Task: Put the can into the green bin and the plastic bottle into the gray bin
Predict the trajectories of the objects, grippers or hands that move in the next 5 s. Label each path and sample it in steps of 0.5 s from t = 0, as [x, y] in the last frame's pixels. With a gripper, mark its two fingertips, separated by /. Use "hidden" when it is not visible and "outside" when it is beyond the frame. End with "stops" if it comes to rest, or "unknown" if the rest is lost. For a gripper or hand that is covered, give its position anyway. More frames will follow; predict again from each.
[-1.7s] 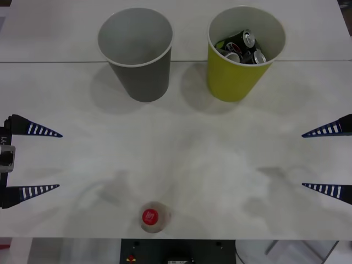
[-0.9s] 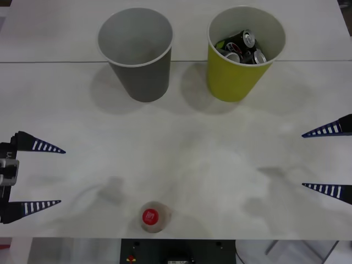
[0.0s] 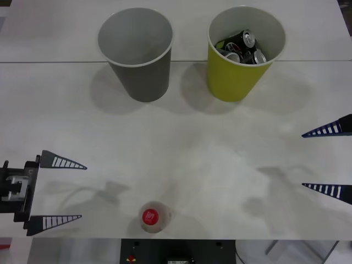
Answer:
plastic bottle with red cap: [154, 217] [154, 217] [154, 217] [154, 217] [154, 217] [154, 217] [158, 214] [163, 212] [162, 208] [146, 195] [117, 174]
robot's left gripper: [80, 216]/[85, 172] [97, 224]/[102, 180] [116, 234]/[121, 189] [136, 238]/[139, 193] [148, 243]/[152, 198] [161, 241]/[164, 196] [172, 235]/[174, 192] [178, 224]/[179, 201] [177, 217]/[177, 207] [159, 203]/[159, 193] [127, 181]/[127, 172]

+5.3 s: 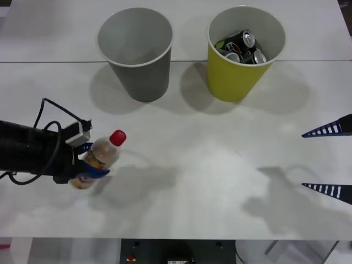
plastic bottle with red cap: [97, 161] [65, 132] [47, 102] [71, 70] [96, 37] [119, 6] [130, 5] [131, 44] [140, 57] stops
robot's left gripper: [106, 166]/[105, 158] [76, 137]/[73, 130] [60, 109]/[57, 101] [75, 66]/[72, 57] [100, 21]/[96, 14] [130, 8]/[125, 2] [139, 5]/outside [152, 14]/outside [120, 14]/outside [82, 42]/[70, 18] [62, 81]/[54, 48]

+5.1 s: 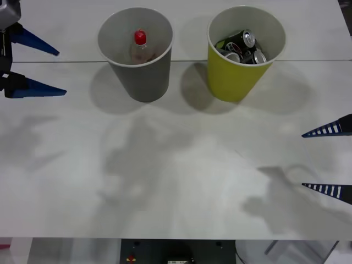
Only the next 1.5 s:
robot's left gripper: [60, 94]/[54, 58] [56, 132]/[57, 91] [56, 165]/[61, 122] [55, 186]/[64, 142]

